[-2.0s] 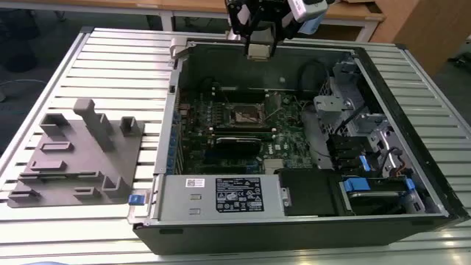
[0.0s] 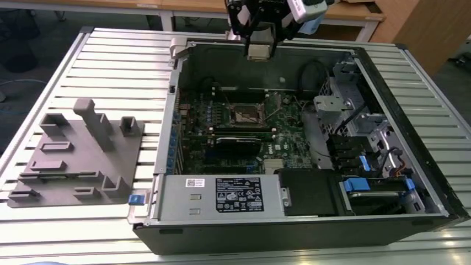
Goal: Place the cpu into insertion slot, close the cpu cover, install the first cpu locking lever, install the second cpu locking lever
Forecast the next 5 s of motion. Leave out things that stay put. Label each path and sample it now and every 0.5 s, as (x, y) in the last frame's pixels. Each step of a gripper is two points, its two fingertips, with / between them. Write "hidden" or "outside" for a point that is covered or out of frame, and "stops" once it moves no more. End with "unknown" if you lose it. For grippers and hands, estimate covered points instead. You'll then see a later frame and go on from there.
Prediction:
silver CPU chip: (258, 52) (258, 55) (258, 57) (258, 59) (258, 62) (258, 64) (258, 67) (258, 70) (257, 71) stops
gripper: (268, 60)/(247, 59) (268, 62)/(247, 60) (268, 64)/(247, 62) (268, 66)/(247, 65) (267, 68)/(247, 67) (267, 70)/(247, 69) (267, 73)/(247, 72) (267, 76)/(247, 75) (267, 78)/(247, 77) stops

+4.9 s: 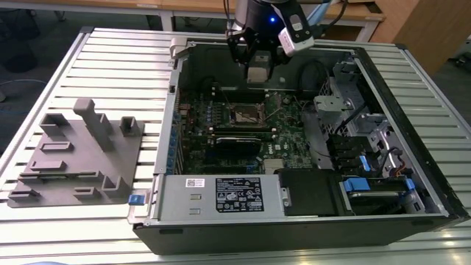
silver CPU chip: (257, 74) (257, 75) (256, 75) (256, 75) (255, 75) (254, 77) (254, 79) (253, 81) (252, 83) (252, 86) (251, 89)
gripper: (267, 80)/(247, 80) (266, 81)/(247, 80) (266, 81)/(246, 80) (265, 81)/(246, 81) (265, 81)/(245, 81) (265, 81)/(245, 81) (264, 82)/(245, 82) (263, 85)/(243, 85) (262, 88)/(243, 87) (261, 91)/(242, 90) (261, 93)/(242, 93)

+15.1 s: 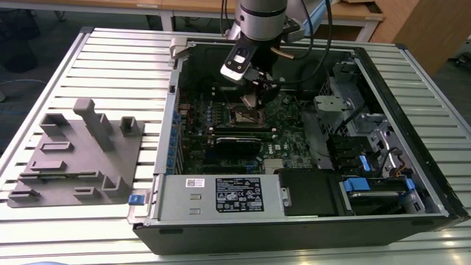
gripper: (259, 111)/(251, 99) (258, 112)/(251, 99) (258, 113)/(252, 100) (257, 114)/(253, 100) (256, 114)/(253, 101) (256, 114)/(253, 100) (256, 113)/(253, 100) (255, 114)/(253, 100) (254, 114)/(252, 100) (252, 116)/(251, 102) (251, 118)/(250, 104)

